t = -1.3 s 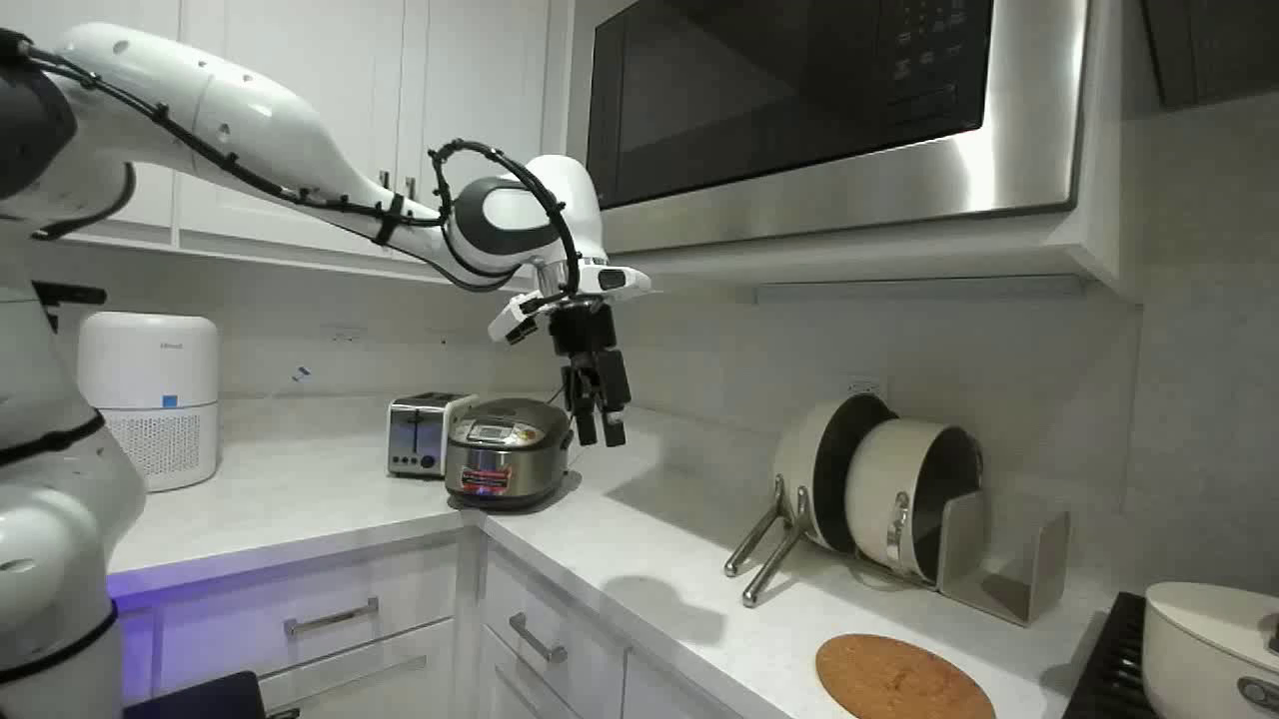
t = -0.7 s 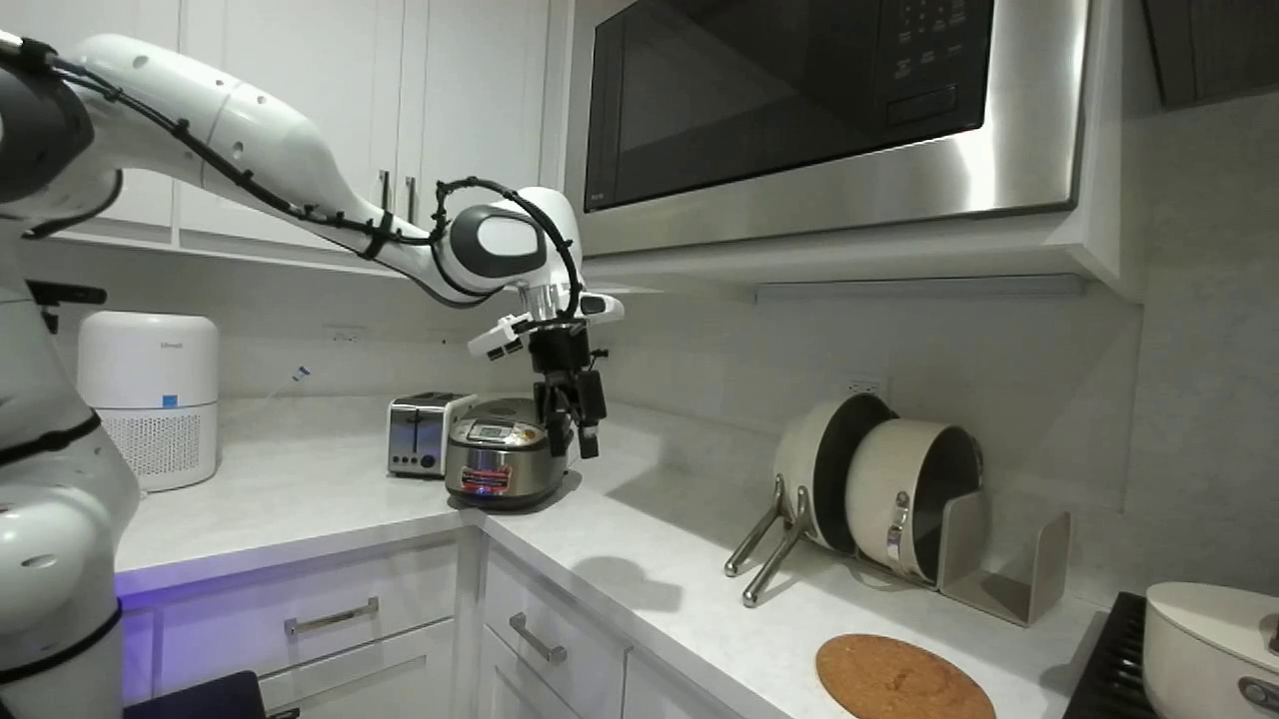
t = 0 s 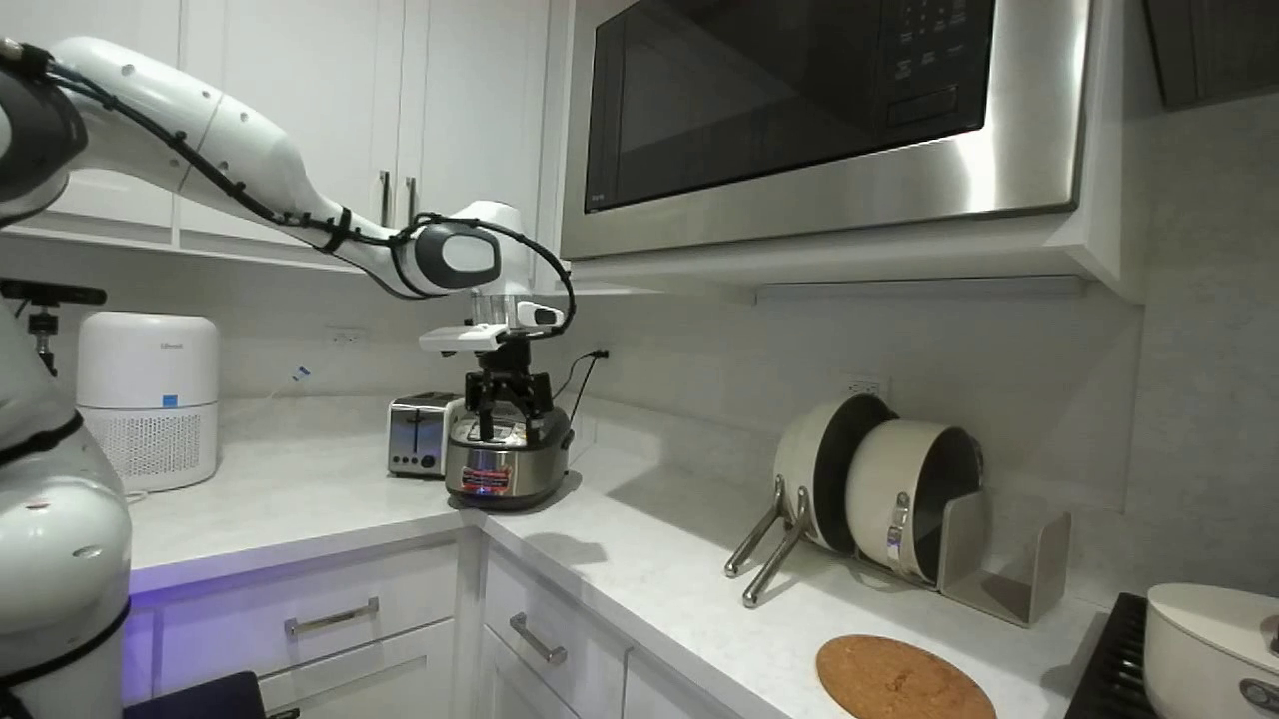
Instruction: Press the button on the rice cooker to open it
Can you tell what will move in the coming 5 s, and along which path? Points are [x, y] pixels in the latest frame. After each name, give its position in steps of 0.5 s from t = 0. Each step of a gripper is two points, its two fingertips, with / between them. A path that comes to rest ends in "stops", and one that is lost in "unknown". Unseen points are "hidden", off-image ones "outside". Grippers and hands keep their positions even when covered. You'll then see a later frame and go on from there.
gripper: [533, 443]/[490, 440] [505, 437]/[459, 430] [479, 435]/[455, 432] [460, 413]/[459, 413] [449, 403]/[449, 403] [446, 405]/[446, 405] [458, 402]/[458, 402] [479, 403]/[479, 403] [496, 404]/[496, 404] stops

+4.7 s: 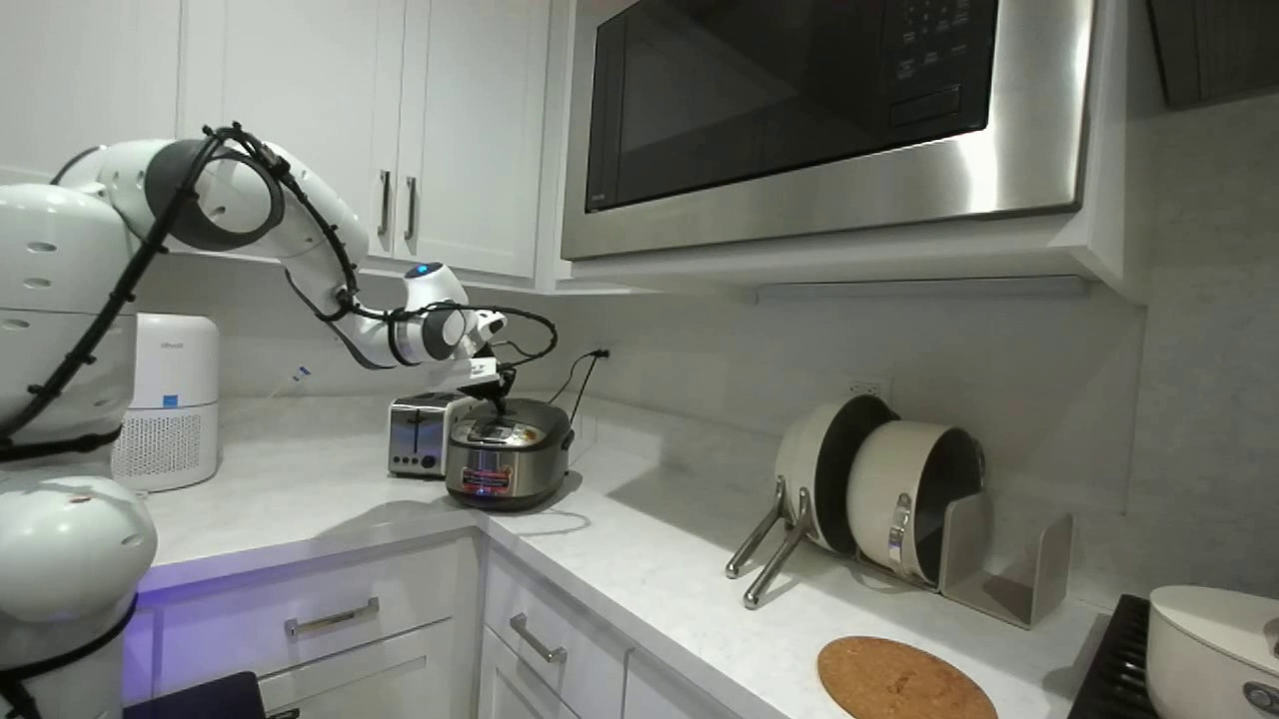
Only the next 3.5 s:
rice cooker lid: [516, 413] [516, 413] [516, 413] [514, 406] [518, 384] stops
gripper: [502, 406]/[501, 406] [503, 406]/[503, 406] [504, 407]/[504, 407] [505, 397]/[505, 397] [509, 349]/[509, 349] [510, 317]/[509, 317] [490, 322]/[490, 322] [481, 315]/[456, 324]

